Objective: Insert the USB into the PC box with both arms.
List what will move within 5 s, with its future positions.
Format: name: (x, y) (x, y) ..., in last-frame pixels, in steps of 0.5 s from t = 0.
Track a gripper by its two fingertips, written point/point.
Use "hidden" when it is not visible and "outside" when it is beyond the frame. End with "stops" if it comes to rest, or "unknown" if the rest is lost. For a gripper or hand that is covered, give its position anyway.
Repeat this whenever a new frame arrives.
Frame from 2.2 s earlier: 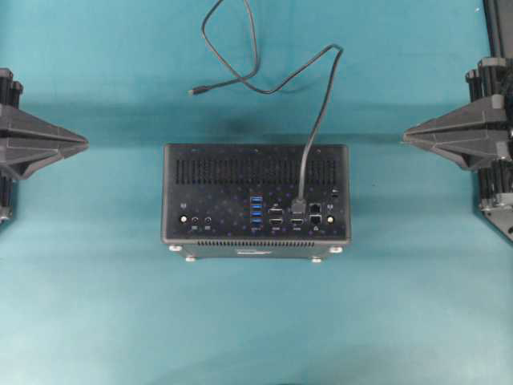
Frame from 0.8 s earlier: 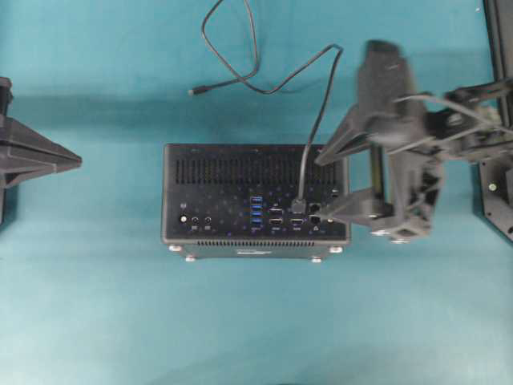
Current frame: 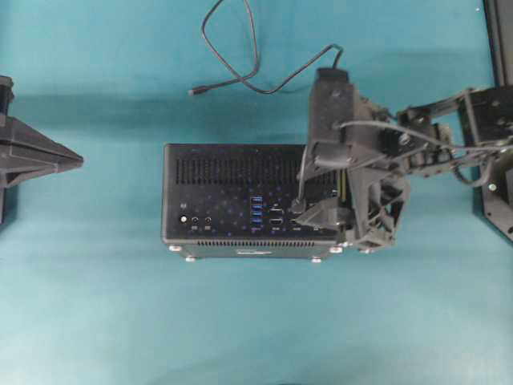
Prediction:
black USB cable: (279, 91) (279, 91) (278, 90) (269, 86) (258, 83) (255, 83) (255, 83) stops
robot's left gripper: (84, 159)/(84, 163) (75, 157)/(75, 160) (74, 156)/(74, 159) (75, 155)/(75, 158) (75, 150)/(75, 153) (75, 142)/(75, 145) stops
robot's right gripper: (303, 223)/(303, 173) (298, 218)/(298, 182) (296, 208)/(297, 198) (280, 188)/(280, 181) (259, 183)/(259, 175) (253, 181)/(253, 174) (257, 185)/(257, 177) (255, 193)/(255, 186) (258, 195)/(258, 188) (259, 196)/(259, 189) (261, 201)/(260, 194)

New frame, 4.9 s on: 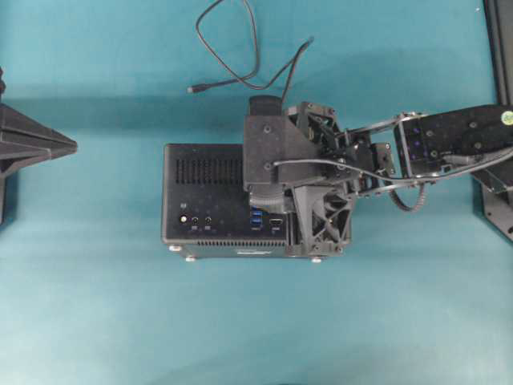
robot's right gripper: (261, 201)/(261, 194) (260, 200)/(260, 193) (260, 198)/(259, 191) (259, 201)/(258, 194) (259, 199)/(259, 192) (258, 204)/(258, 197) (258, 211)/(258, 191) (258, 216)/(256, 183) (259, 204)/(258, 169) (256, 209)/(255, 162) (257, 197)/(257, 187)

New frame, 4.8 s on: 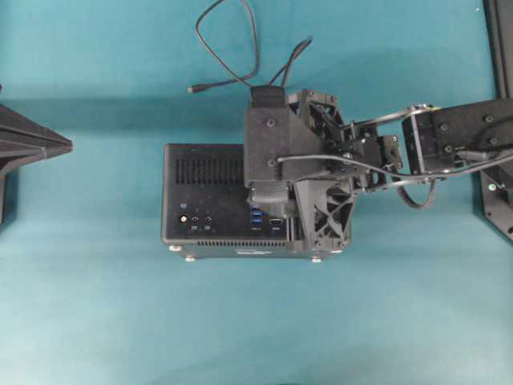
robot's right gripper: (256, 202)/(255, 172) (257, 198)/(257, 193) (259, 191)/(259, 186) (261, 200)/(261, 195) (260, 192)/(260, 187) (261, 193)/(261, 188) (263, 200)/(263, 195) (260, 190)/(260, 185) (261, 201)/(261, 196) (260, 186)/(261, 181) (265, 200)/(265, 195)

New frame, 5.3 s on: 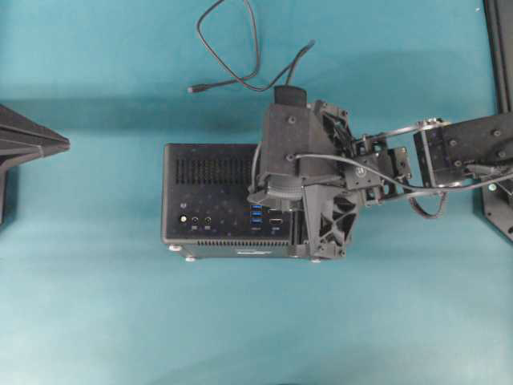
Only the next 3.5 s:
robot's left gripper: (67, 139)/(67, 143) (67, 139)/(67, 142) (67, 139)/(67, 142) (65, 139)/(65, 142) (64, 139)/(63, 142) (69, 152)/(68, 156) (80, 155)/(79, 159) (86, 157)/(85, 161)
robot's right gripper: (261, 197)/(261, 192) (263, 199)/(263, 194) (266, 211)/(268, 182) (274, 205)/(276, 170) (299, 200)/(301, 163) (315, 196)/(316, 159) (335, 191)/(335, 155) (350, 189)/(349, 152)

